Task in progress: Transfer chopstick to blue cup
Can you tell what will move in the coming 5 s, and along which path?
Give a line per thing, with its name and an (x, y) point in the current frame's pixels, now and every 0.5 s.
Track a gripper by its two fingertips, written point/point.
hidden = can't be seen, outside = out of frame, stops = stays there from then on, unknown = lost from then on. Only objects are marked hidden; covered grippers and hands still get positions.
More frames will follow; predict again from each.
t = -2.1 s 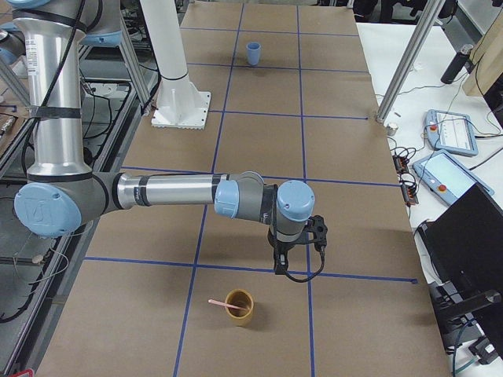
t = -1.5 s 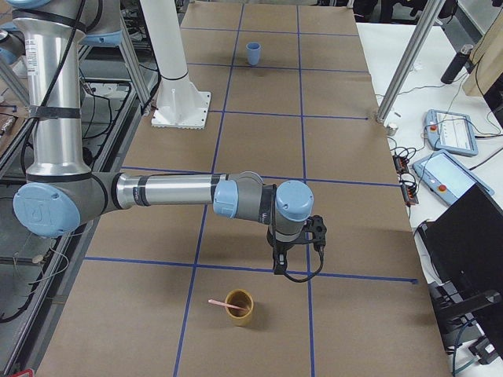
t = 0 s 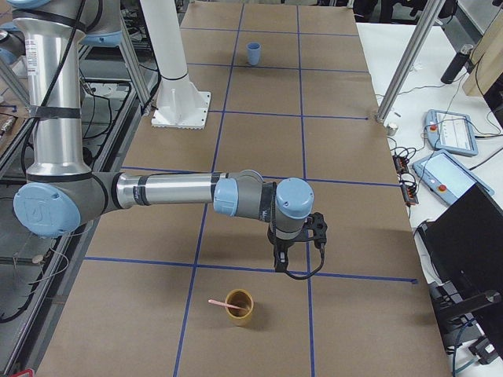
blue cup: (253, 53) (253, 53) (253, 53) (253, 53) (253, 53) (253, 53) (254, 53) (260, 57) (271, 63) (281, 70) (287, 81)
robot's left gripper: (283, 4)/(282, 7) (280, 16)/(275, 20) (276, 19)/(272, 25) (267, 30)/(265, 36) (261, 35)/(259, 41) (257, 41)/(255, 47) (258, 46)/(256, 51) (257, 50)/(257, 50) (265, 47)/(265, 47) (281, 61)/(281, 61) (293, 82)/(293, 82)
robot's right gripper: (277, 237)/(278, 266) (276, 234)/(278, 263) (274, 233)/(276, 262) (273, 234)/(275, 263) (272, 234)/(273, 262) (271, 234)/(272, 263) (272, 232)/(274, 261) (275, 226)/(278, 255) (271, 230)/(273, 259) stops

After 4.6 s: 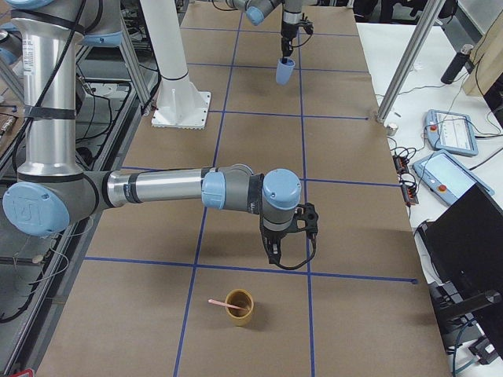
blue cup: (284, 71) (288, 85) (292, 99) (293, 103) stops
robot's left gripper: (285, 67)/(285, 68) (293, 87)/(293, 87) (292, 95)/(292, 95) (292, 97)/(292, 97) (293, 91)/(295, 96) (289, 78)/(292, 85) (291, 69)/(292, 72) (289, 54)/(290, 59) (287, 42)/(288, 46) (284, 32)/(283, 38) (281, 30)/(279, 35)
robot's right gripper: (270, 229)/(272, 257) (269, 228)/(272, 256) (270, 227)/(272, 256) (270, 227)/(272, 256) (270, 227)/(272, 256) (270, 227)/(272, 256) (270, 226)/(272, 254) (270, 225)/(272, 253) (258, 242)/(261, 272) (236, 266)/(239, 296) (223, 276)/(225, 307)

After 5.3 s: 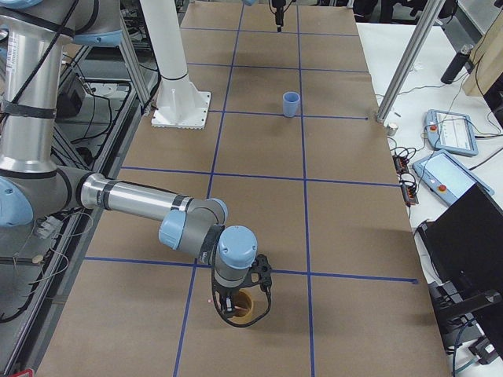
pink chopstick: (229, 306) (229, 306) (229, 306) (228, 306) (228, 305) (232, 305) (232, 302) (231, 298) (229, 293) (251, 268) (292, 227)
robot's right gripper: (221, 282)/(224, 311) (222, 291)/(224, 308) (219, 294)/(220, 311) (218, 301)/(218, 308) (218, 302)/(218, 305) (223, 301)/(223, 304) (221, 302)/(222, 306) (213, 296)/(213, 300) (209, 286)/(209, 289) (225, 274)/(225, 277) (295, 212)/(296, 216)

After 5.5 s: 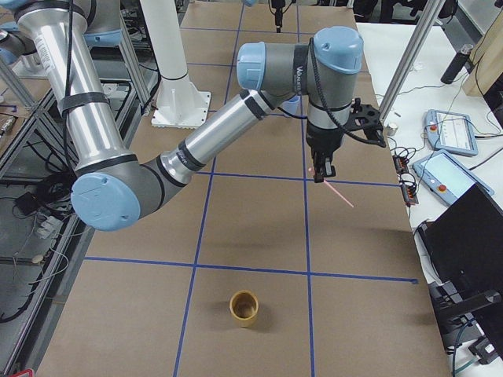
pink chopstick: (331, 188) (321, 143) (312, 98) (303, 77) (296, 81) (288, 86) (284, 90) (283, 93) stops
robot's left gripper: (279, 31)/(277, 36) (279, 31)/(277, 36) (279, 32)/(277, 37) (279, 33)/(278, 38) (279, 33)/(278, 38) (279, 33)/(278, 38) (279, 34)/(278, 39) (279, 34)/(278, 39) (282, 29)/(281, 34) (288, 21)/(287, 26) (293, 7)/(290, 13)
robot's right gripper: (329, 139)/(330, 142) (322, 91)/(322, 93) (303, 65)/(303, 67) (290, 63)/(290, 65) (279, 69)/(279, 70) (275, 74)/(275, 76) (276, 81)/(276, 82) (281, 78)/(281, 87) (293, 75)/(292, 91) (303, 117)/(305, 135) (298, 174)/(305, 196)

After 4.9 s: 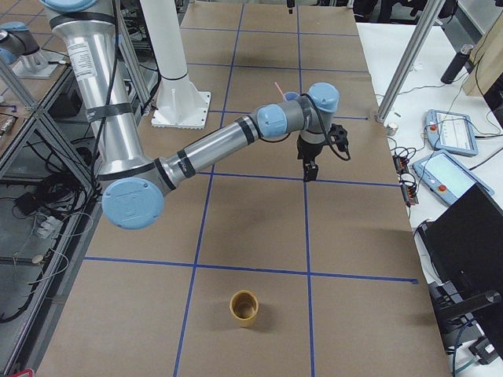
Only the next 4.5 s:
robot's left gripper: (292, 10)/(290, 16) outside/(289, 5) outside/(286, 3) outside/(285, 4) outside/(289, 3) outside/(289, 3) stops
robot's right gripper: (300, 165)/(306, 186) (287, 211)/(294, 236) (279, 235)/(283, 261) (275, 244)/(277, 271) (274, 244)/(276, 271) (274, 244)/(275, 271) (273, 245)/(274, 273) (273, 247)/(273, 276) stops

